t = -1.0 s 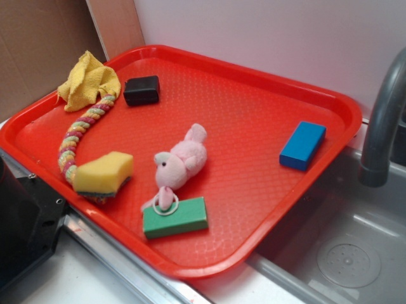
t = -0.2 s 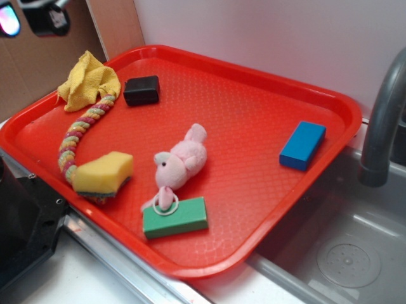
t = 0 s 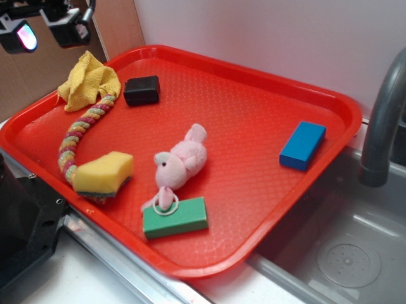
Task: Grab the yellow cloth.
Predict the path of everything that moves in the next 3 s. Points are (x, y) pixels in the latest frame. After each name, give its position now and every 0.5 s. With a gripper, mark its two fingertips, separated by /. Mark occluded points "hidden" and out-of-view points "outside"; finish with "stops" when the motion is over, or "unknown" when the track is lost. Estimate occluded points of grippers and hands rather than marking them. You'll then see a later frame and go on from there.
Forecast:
yellow cloth: (88, 82) (88, 82) (88, 82) (72, 92) (69, 80) (92, 37) (108, 0)
black robot gripper: (27, 50)/(69, 45) (49, 68)/(91, 57) (65, 78)/(105, 67) (47, 92)/(81, 86) (42, 74)/(68, 73) outside outside

